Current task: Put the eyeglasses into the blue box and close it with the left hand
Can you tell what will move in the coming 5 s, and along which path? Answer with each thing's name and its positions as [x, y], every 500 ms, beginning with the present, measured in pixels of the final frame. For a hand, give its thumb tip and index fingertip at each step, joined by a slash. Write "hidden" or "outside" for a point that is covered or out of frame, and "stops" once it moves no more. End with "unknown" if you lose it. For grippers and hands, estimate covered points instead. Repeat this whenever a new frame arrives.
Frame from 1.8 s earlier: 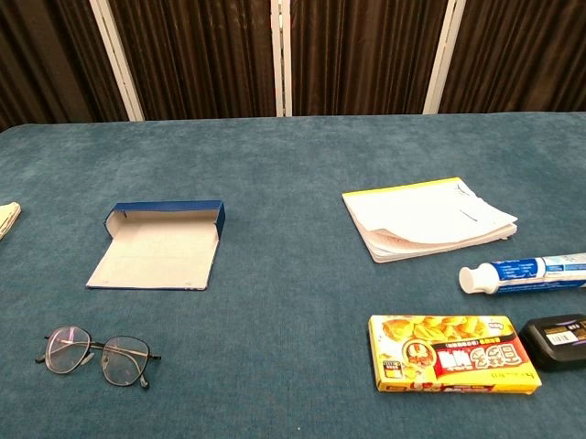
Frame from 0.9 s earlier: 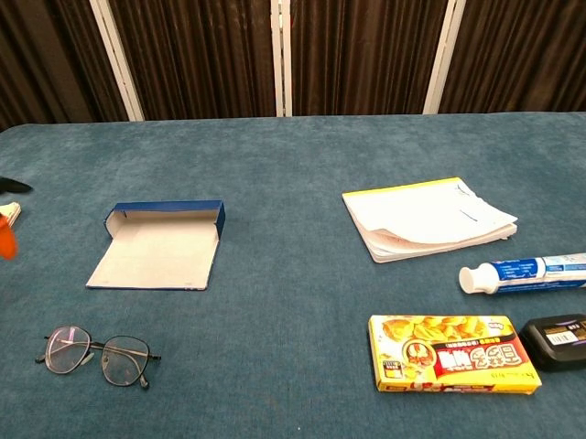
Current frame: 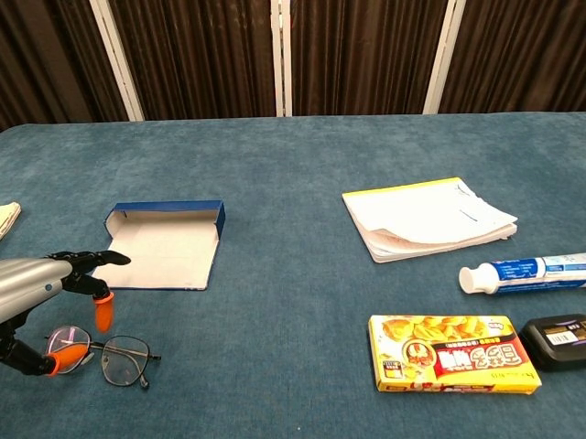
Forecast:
wire-frame eyeglasses: [97, 356] [97, 356] [97, 356] [97, 359] [105, 306] [132, 244] [153, 224] [161, 234] stops
left robot hand: [87, 348]/[103, 330] [89, 348]/[101, 337] [92, 348]/[101, 342] [92, 345]/[98, 346] [97, 294]/[103, 294] [125, 234]/[130, 233] [146, 216]/[150, 215] [151, 226]/[163, 215] [154, 242]/[180, 172] [167, 256]/[197, 173] [175, 247]/[204, 167]

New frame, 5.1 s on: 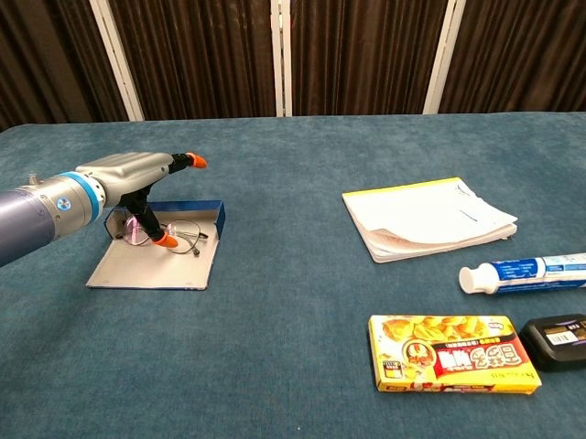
wire-frame eyeglasses: [162, 234] [161, 229] [165, 226] [169, 224] [172, 222] [172, 222] [172, 222] [172, 222] [172, 222] [172, 222] [176, 214]
blue glasses box: [159, 244] [159, 244] [159, 244] [159, 244] [159, 244] [159, 244] [159, 244] [159, 244] [159, 244] [159, 243] [163, 231]
left robot hand: [177, 244]/[205, 165] [171, 231]/[199, 153] [161, 231]/[188, 154] [159, 230]/[185, 154] [156, 226]/[182, 147] [129, 251]/[156, 190] [124, 281]/[152, 234] [138, 291]/[165, 245] [146, 292]/[170, 247] [148, 292]/[170, 249] [146, 272]/[169, 242]

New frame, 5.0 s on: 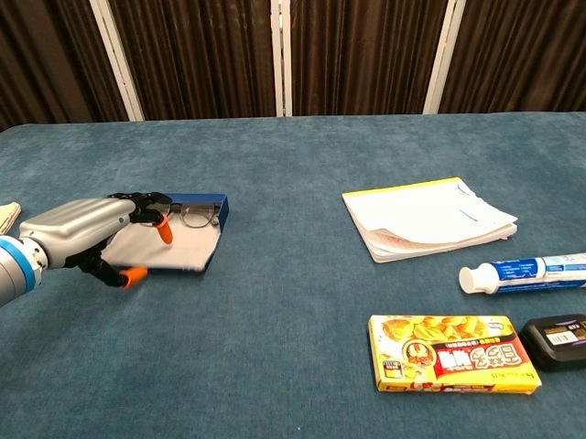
wire-frame eyeglasses: [176, 214] [177, 212] [173, 221] [146, 247] [114, 274] [119, 281] hidden hidden hidden hidden hidden
blue glasses box: [163, 231] [168, 222] [166, 228] [140, 246] [104, 270] [117, 275] [122, 277] [122, 277] [121, 278] [118, 277] [115, 264]
left robot hand: [146, 272]/[169, 242] [147, 246]/[166, 229] [147, 246]/[156, 239] [105, 243]/[114, 241] [70, 261]/[80, 256] [98, 263]/[109, 255] [104, 264]/[146, 194] [84, 292]/[146, 199] [95, 300]/[152, 226] [99, 293]/[127, 254] [97, 282]/[123, 241]

